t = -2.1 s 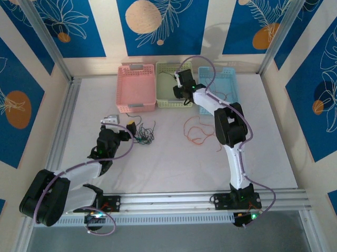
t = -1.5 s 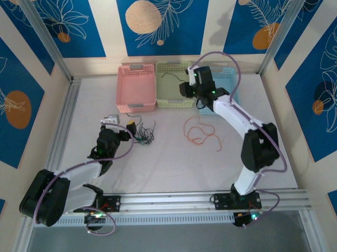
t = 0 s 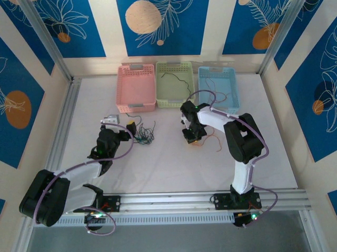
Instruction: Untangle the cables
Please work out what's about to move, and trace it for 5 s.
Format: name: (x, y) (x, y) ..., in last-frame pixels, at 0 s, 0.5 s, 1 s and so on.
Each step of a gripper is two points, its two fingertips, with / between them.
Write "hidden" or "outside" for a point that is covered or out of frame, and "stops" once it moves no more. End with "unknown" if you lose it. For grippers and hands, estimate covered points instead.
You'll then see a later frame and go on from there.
orange cable: (201, 132) (206, 118) (214, 73) (213, 84) (212, 90) stops
black cable: (142, 131) (142, 131) (142, 131) (142, 131) (142, 131) (142, 131) (142, 131) (142, 131) (142, 132) (150, 132) (162, 132)
black cable: (144, 134) (144, 134) (144, 134) (144, 134) (144, 134) (144, 134) (144, 134) (144, 134) (143, 135) (152, 134) (163, 134)
black cable: (144, 134) (144, 134) (144, 134) (144, 134) (144, 134) (144, 134) (144, 134) (144, 134) (143, 135) (152, 134) (163, 134)
green cable: (144, 135) (144, 135) (144, 135) (144, 135) (144, 135) (144, 135) (144, 135) (144, 135) (143, 135) (152, 135) (164, 134)
green cable: (143, 137) (143, 137) (143, 137) (143, 137) (143, 137) (143, 137) (143, 137) (143, 137) (143, 137) (151, 136) (163, 135)
robot's left gripper: (114, 121)/(131, 121) (114, 121)/(131, 121) (114, 121)/(131, 121) (114, 121)/(131, 121) (114, 121)/(131, 121) (110, 123)/(127, 121) (101, 125)/(119, 120) (100, 126)/(118, 120) (101, 126)/(118, 121) (109, 125)/(125, 122) (132, 120)/(145, 124)
robot's right gripper: (191, 142)/(193, 141) (198, 117)/(198, 117) (222, 50)/(222, 50) (220, 62)/(220, 62) (208, 80)/(214, 82) (203, 79)/(221, 81) (154, 103)/(162, 102) (141, 128)/(149, 126) (140, 129)/(141, 129) (164, 115)/(165, 115) (162, 126)/(162, 126)

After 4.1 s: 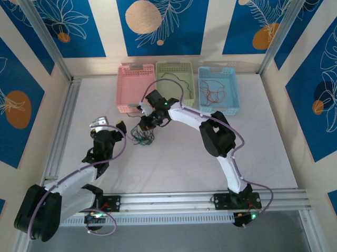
black cable: (142, 132) (154, 132) (165, 132) (163, 134) (165, 134) (165, 134) (161, 136) (162, 136) (160, 135) (144, 130) (120, 128)
black cable: (143, 135) (155, 134) (165, 133) (163, 134) (165, 134) (165, 134) (164, 134) (165, 134) (164, 133) (166, 128) (159, 127)
black cable: (143, 135) (155, 134) (165, 133) (163, 134) (165, 134) (165, 134) (165, 134) (165, 134) (165, 133) (176, 125) (184, 127)
green cable: (143, 135) (155, 134) (166, 133) (165, 133) (169, 132) (169, 131) (169, 130) (169, 129) (170, 129) (186, 122) (199, 123)
green cable: (143, 137) (154, 136) (165, 135) (162, 135) (164, 135) (164, 135) (164, 135) (164, 134) (164, 134) (176, 126) (185, 127)
robot's left gripper: (101, 127)/(118, 121) (113, 124)/(129, 122) (132, 118)/(145, 122) (135, 111)/(148, 114) (137, 119)/(150, 122) (137, 118)/(150, 122) (140, 121)/(153, 125) (142, 132)/(157, 135) (148, 135)/(149, 135) (117, 126)/(117, 126) (96, 126)/(96, 126)
robot's right gripper: (141, 129)/(141, 129) (169, 113)/(169, 113) (162, 127)/(162, 127) (163, 137)/(165, 132) (177, 118)/(184, 114) (178, 120)/(184, 119) (180, 121)/(180, 121) (181, 118)/(181, 118) (182, 118)/(182, 118) (208, 115)/(209, 115) (223, 118)/(223, 118)

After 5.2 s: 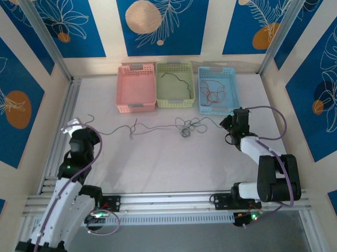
black cable: (112, 128) (84, 125) (105, 124) (126, 122) (139, 121) (140, 121) (139, 118) (115, 120) (122, 116) (140, 91) (166, 75)
black cable: (155, 128) hidden hidden hidden (159, 144) (159, 144) (166, 135) (186, 126) (193, 124) stops
black cable: (186, 129) (202, 122) stops
green cable: (202, 124) (211, 120) stops
green cable: (187, 129) (203, 121) stops
robot's left gripper: (85, 128)/(86, 128) (80, 126)/(81, 125) (119, 111)/(119, 111) (125, 110)/(126, 110) (128, 111)/(128, 111) (129, 111)/(130, 111) (121, 112)/(122, 112) (99, 117)/(100, 117) (106, 114)/(106, 114) (127, 84)/(127, 84) (149, 64)/(150, 64)
robot's right gripper: (228, 120)/(228, 120) (233, 121)/(233, 121) (214, 113)/(216, 114) (189, 115)/(198, 113) (157, 132)/(161, 123) (154, 134)/(156, 129) (166, 124)/(166, 124) (202, 112)/(202, 112) (207, 112)/(207, 112) stops

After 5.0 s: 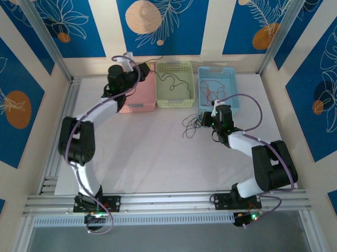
black cable: (166, 75) (174, 85) stops
black cable: (193, 124) (192, 124) (189, 124) (184, 123) (182, 114) (174, 71) (174, 77) (175, 82) stops
black cable: (201, 122) (201, 122) (201, 122) (201, 122) (201, 122) (201, 122) (201, 122) (201, 122) (199, 121) (198, 121) (194, 122)
robot's left gripper: (150, 64)/(150, 64) (169, 74)/(179, 74) (157, 85)/(170, 88) (134, 123)/(147, 126) (130, 121)/(144, 123) stops
robot's right gripper: (206, 113)/(206, 113) (205, 113)/(205, 113) (197, 113)/(198, 113) (188, 111)/(188, 111) (186, 97)/(186, 97) (186, 47)/(186, 47) (175, 70)/(182, 70) (209, 85)/(217, 87) (230, 120)/(239, 126) (226, 116)/(233, 121) (227, 115)/(228, 115)

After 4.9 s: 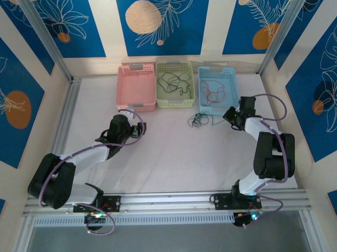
black cable: (196, 121) (182, 127) (168, 134) (164, 133) (166, 128) (166, 128) (166, 128) (166, 128) (156, 123) (156, 120) (160, 118)
green cable: (207, 120) (193, 123) (178, 125) (175, 126) (177, 125) (177, 125) (177, 125) (177, 125) (183, 125) (193, 122) (200, 119)
green cable: (198, 120) (183, 127) (168, 134) (164, 134) (166, 129) (166, 129) (166, 129) (165, 130) (145, 124) (126, 120) (119, 118)
robot's left gripper: (130, 121)/(143, 123) (130, 121)/(143, 123) (136, 121)/(148, 124) (139, 121)/(151, 126) (155, 121)/(165, 125) (159, 124)/(168, 127) (156, 128)/(164, 130) (159, 127)/(161, 127) (139, 118)/(139, 118) (106, 117)/(107, 117) (108, 116)/(109, 116)
robot's right gripper: (228, 116)/(228, 116) (223, 109)/(224, 109) (186, 112)/(186, 112) (189, 117)/(190, 117) (194, 117)/(194, 117) (195, 117)/(195, 117) (195, 117)/(195, 117) (195, 117)/(195, 117) (204, 117)/(205, 117) (220, 120)/(220, 120) (220, 120)/(220, 121)

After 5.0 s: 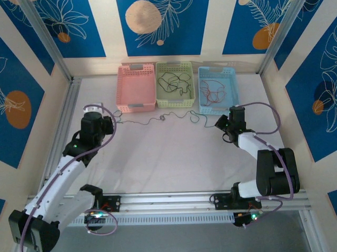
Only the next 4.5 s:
black cable: (160, 118) (164, 118) (168, 118) (169, 119) (170, 120) (173, 120) (182, 126) (178, 127) (166, 98) (169, 89)
green cable: (201, 119) (194, 123) (196, 123) stops
green cable: (117, 118) (138, 120) (150, 122) (148, 122) (147, 122) (139, 122) (128, 125) (134, 132) stops
robot's left gripper: (105, 117)/(105, 117) (129, 114)/(129, 114) (144, 118)/(144, 118) (152, 125)/(152, 125) (154, 126)/(154, 126) (125, 114)/(126, 114) (117, 122)/(118, 122) (125, 129)/(125, 129) stops
robot's right gripper: (221, 120)/(222, 121) (198, 115)/(207, 115) (162, 141)/(168, 129) (159, 142)/(162, 133) (161, 136)/(162, 135) (184, 117)/(184, 117) (183, 112)/(183, 112) (181, 90)/(181, 89) (165, 74)/(165, 73) (167, 52)/(167, 52)

